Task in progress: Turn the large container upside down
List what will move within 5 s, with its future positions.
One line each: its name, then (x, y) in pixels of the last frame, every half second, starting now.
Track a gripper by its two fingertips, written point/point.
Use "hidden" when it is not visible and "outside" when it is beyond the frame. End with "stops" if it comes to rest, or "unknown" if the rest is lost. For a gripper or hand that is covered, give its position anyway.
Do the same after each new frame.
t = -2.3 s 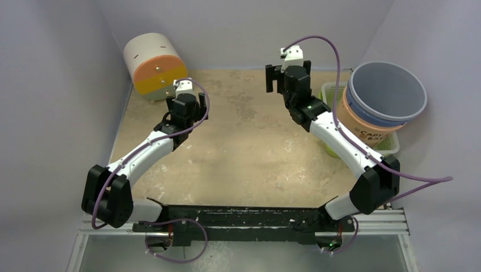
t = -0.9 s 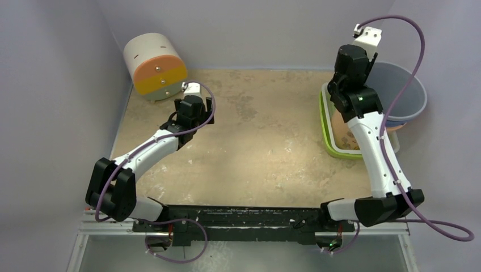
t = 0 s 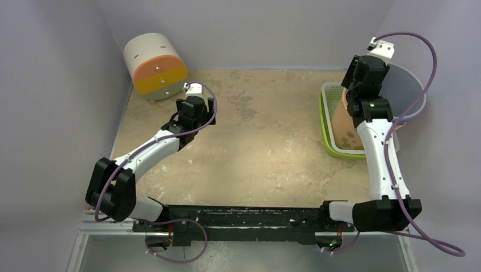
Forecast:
large grey bucket: (374, 107) (374, 107) (376, 108) (382, 105) (399, 92) (417, 59) (366, 40) (279, 61) (223, 93) (189, 106) (181, 127)
robot's left gripper: (192, 114)/(211, 113) (192, 115)/(212, 115) (192, 115)/(212, 115) (192, 115)/(212, 115) (193, 115)/(212, 115) (192, 107)/(212, 105) (172, 76)/(195, 71) (158, 73)/(183, 67) (153, 69)/(178, 63) (151, 59)/(176, 54) (158, 58)/(183, 53)
robot's right gripper: (354, 75)/(369, 80) (346, 80)/(357, 83) (351, 79)/(353, 80) (358, 74)/(361, 75) (375, 60)/(375, 60) (426, 28)/(428, 28) (385, 10)/(386, 10) (275, 40)/(275, 40) (221, 84)/(221, 83) (198, 85)/(198, 85) (197, 107)/(197, 107)

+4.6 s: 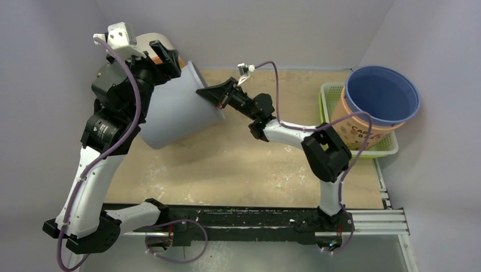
large grey bucket: (181, 107) (181, 135) (199, 113) (201, 118) (208, 121) (211, 124) (206, 125) (195, 125) (161, 127) (141, 133) (134, 135)
robot's left gripper: (150, 56)/(176, 51) (159, 58)/(184, 53) (159, 58)/(185, 54) (165, 66)/(190, 63) (169, 72)/(193, 69) (169, 71)/(193, 68) (181, 71)/(205, 71) (193, 77)/(215, 80) (194, 78)/(216, 82) (191, 87)/(213, 90) (188, 116)/(209, 118)
robot's right gripper: (197, 91)/(197, 90) (200, 110)/(200, 110) (234, 106)/(234, 106) (237, 110)/(237, 111) (239, 124)/(242, 126) (239, 118)/(255, 122) (252, 131)/(272, 133) (231, 130)/(250, 128) (189, 121)/(206, 115) (177, 134)/(193, 128) (234, 122)/(252, 122)

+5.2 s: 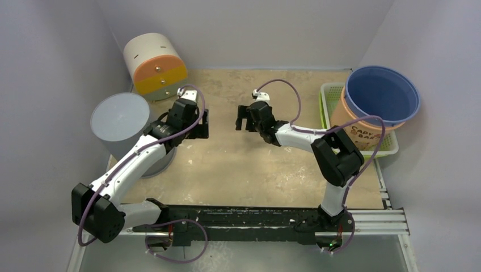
robot's left gripper: (185, 130)/(206, 131) (173, 137)/(193, 133) (165, 129)/(185, 123) (202, 117)/(222, 116) (210, 126)/(229, 127) (213, 126)/(233, 128) (213, 126)/(233, 128) (215, 128)/(234, 130) (214, 130)/(234, 132) stops
robot's right gripper: (238, 122)/(257, 122) (259, 107)/(280, 108) (280, 86)/(305, 88) (317, 77)/(343, 85) (348, 79)/(369, 87) (347, 85)/(364, 91) (350, 89)/(352, 89) (351, 82)/(358, 84) (342, 86)/(351, 89) (347, 91)/(347, 91) (363, 79)/(363, 79)

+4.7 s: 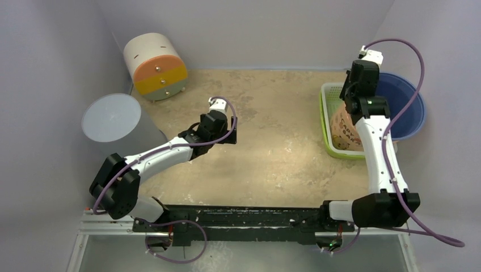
blue bucket: (377, 114) (382, 104) (377, 111) (400, 100) (376, 107) (390, 83) (337, 75) (277, 83) (251, 94) (235, 99) (224, 103)
orange printed bucket: (368, 119) (365, 107) (363, 117) (382, 105) (363, 114) (370, 86) (325, 78) (268, 89) (241, 97) (225, 101) (215, 104)
robot's left gripper: (216, 132)/(235, 134) (216, 132)/(236, 134) (217, 132)/(236, 135) (217, 133)/(237, 135) (217, 131)/(236, 134) (217, 130)/(237, 132) (208, 119)/(230, 120) (193, 97)/(216, 96) (198, 101)/(222, 101) (213, 99)/(235, 99) (223, 95)/(244, 96)
robot's right gripper: (351, 90)/(352, 90) (367, 75)/(368, 75) (358, 84)/(359, 84) (379, 69)/(380, 69) (355, 79)/(356, 79) (376, 61)/(377, 61) (339, 54)/(340, 54) (275, 70)/(276, 70) (252, 82)/(252, 82) (246, 93)/(247, 93) (246, 106)/(246, 106)

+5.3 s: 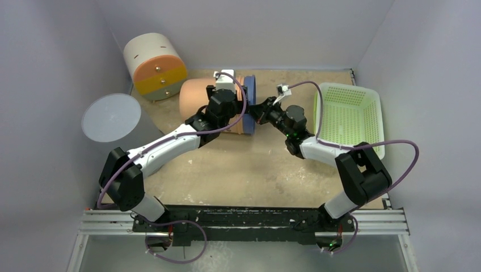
blue bucket: (222, 104) (230, 106) (252, 106) (280, 103) (275, 100) (271, 98) (270, 99) (273, 104) (280, 112) (287, 119) (292, 119)
orange printed bucket: (213, 104) (221, 105) (242, 104) (269, 100) (264, 96) (260, 95) (259, 95) (260, 98) (257, 98) (241, 87) (225, 81)
robot's left gripper: (224, 97)/(245, 98) (223, 96)/(245, 96) (229, 96)/(251, 97) (207, 107)/(227, 108) (231, 87)/(253, 92) (253, 101)/(271, 110) (257, 98)/(276, 107) (256, 91)/(277, 99) (257, 89)/(277, 97) (230, 81)/(251, 83) (228, 96)/(247, 102)
robot's right gripper: (246, 107)/(247, 107) (254, 113)/(254, 113) (267, 118)/(267, 118) (288, 117)/(288, 117) (278, 117)/(278, 117) (275, 118)/(275, 118) (271, 120)/(271, 120) (274, 125)/(275, 125) (282, 131)/(282, 131) (291, 130)/(291, 130) (294, 122)/(295, 122)

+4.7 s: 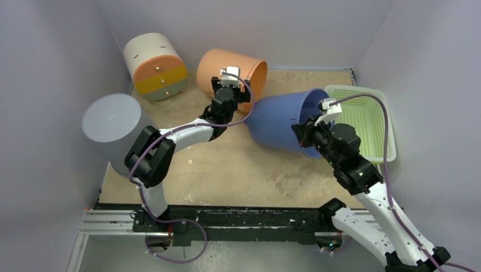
blue bucket: (289, 122) (292, 119) (280, 123) (263, 134) (243, 148) (225, 162) (231, 145) (235, 133) (230, 147) (226, 161) (234, 149)
orange printed bucket: (231, 80) (222, 83) (216, 91) (206, 99) (194, 109) (183, 117) stops
robot's left gripper: (226, 83)/(247, 85) (232, 100)/(251, 106) (232, 87)/(254, 94) (219, 77)/(243, 83) (214, 74)/(240, 80) (216, 75)/(242, 81) stops
robot's right gripper: (294, 124)/(295, 124) (287, 121)/(288, 121) (281, 124)/(281, 124) (274, 127)/(275, 126) (258, 142)/(258, 141) (253, 149)/(253, 149) (257, 141)/(257, 141) (268, 132)/(268, 132) (268, 145)/(268, 145) (258, 159)/(257, 159) (273, 147)/(273, 147)

